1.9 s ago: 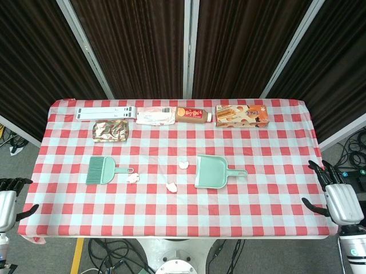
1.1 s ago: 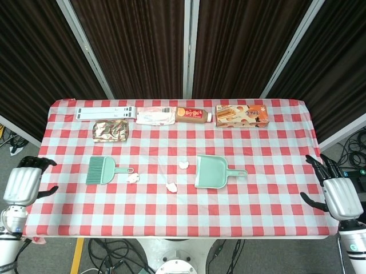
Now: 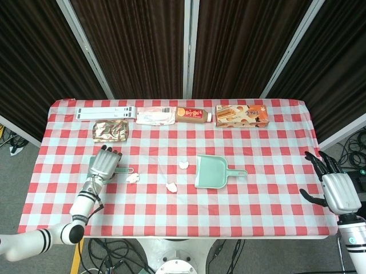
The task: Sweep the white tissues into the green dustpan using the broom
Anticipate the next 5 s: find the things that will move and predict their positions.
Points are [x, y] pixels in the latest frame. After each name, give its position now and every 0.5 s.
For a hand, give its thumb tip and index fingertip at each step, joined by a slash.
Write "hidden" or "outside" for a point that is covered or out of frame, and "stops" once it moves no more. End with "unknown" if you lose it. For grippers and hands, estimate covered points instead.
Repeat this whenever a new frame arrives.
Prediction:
left robot hand: [115, 174]/[121, 155] [117, 172]/[122, 156] [122, 172]/[126, 158] [125, 173]/[128, 159] [126, 174]/[129, 161] [124, 174]/[128, 162] [117, 173]/[120, 162] stops
right robot hand: [300, 190]/[305, 157] [302, 192]/[308, 160] [304, 193]/[309, 162] [304, 194]/[311, 162] [304, 194]/[311, 162] [303, 194]/[308, 164] [292, 192]/[291, 166] [261, 188]/[253, 162] [245, 179]/[238, 164] [242, 178]/[236, 168] [240, 181]/[234, 168]

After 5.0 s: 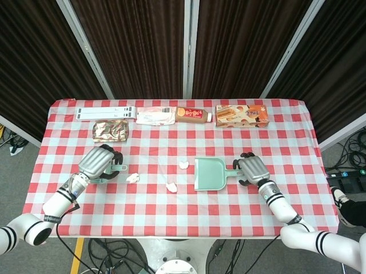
green hand broom: [106, 170] [106, 170] [110, 170] [119, 172] [130, 173] [138, 173] [146, 173] [156, 174] [166, 175] [169, 173] [163, 171]
green dustpan: [215, 174] [214, 174] [220, 163] [217, 169] [208, 174] [206, 174] [197, 175] [184, 175] [181, 174] [180, 174] [183, 173]
crumpled white tissue: [133, 178] [133, 178] [133, 178] [133, 178] hidden hidden hidden hidden hidden hidden [169, 180]
crumpled white tissue: [184, 165] [184, 165] [184, 165] [184, 165] [182, 165] [180, 164] [173, 165] hidden hidden hidden [171, 170]
left robot hand: [118, 172]/[121, 163] [118, 172]/[121, 163] [122, 171]/[125, 163] [131, 173]/[134, 165] [141, 174]/[144, 165] [149, 174]/[152, 165] [156, 174]/[159, 166] [166, 174]/[169, 165] [176, 175]/[177, 166] [177, 169]/[178, 160] [171, 167]/[172, 158]
right robot hand: [240, 181]/[234, 168] [236, 176]/[232, 167] [243, 168]/[239, 158] [240, 171]/[236, 162] [230, 174]/[225, 166] [228, 173]/[222, 165] [218, 172]/[213, 164] [205, 172]/[200, 164] [202, 171]/[197, 163] [201, 173]/[197, 164] [203, 173]/[200, 165]

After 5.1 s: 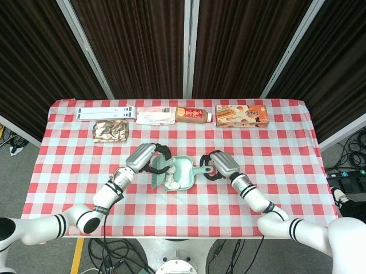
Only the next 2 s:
green hand broom: [161, 171] [170, 173] [160, 168] [136, 165] [131, 167]
green dustpan: [184, 173] [181, 173] [186, 171] [192, 173] [194, 175]
crumpled white tissue: [169, 180] hidden [170, 179] [178, 180] [180, 182]
crumpled white tissue: [171, 170] hidden [173, 169] [179, 171] [181, 172]
crumpled white tissue: [174, 185] [173, 185] [177, 183] [185, 185] [188, 186]
left robot hand: [169, 167]/[170, 158] [178, 167]/[178, 159] [168, 164]/[168, 155] [139, 162]/[143, 150] [124, 162]/[131, 143]
right robot hand: [204, 174]/[201, 166] [202, 173]/[198, 165] [206, 172]/[203, 164] [218, 176]/[212, 158] [225, 179]/[215, 146]

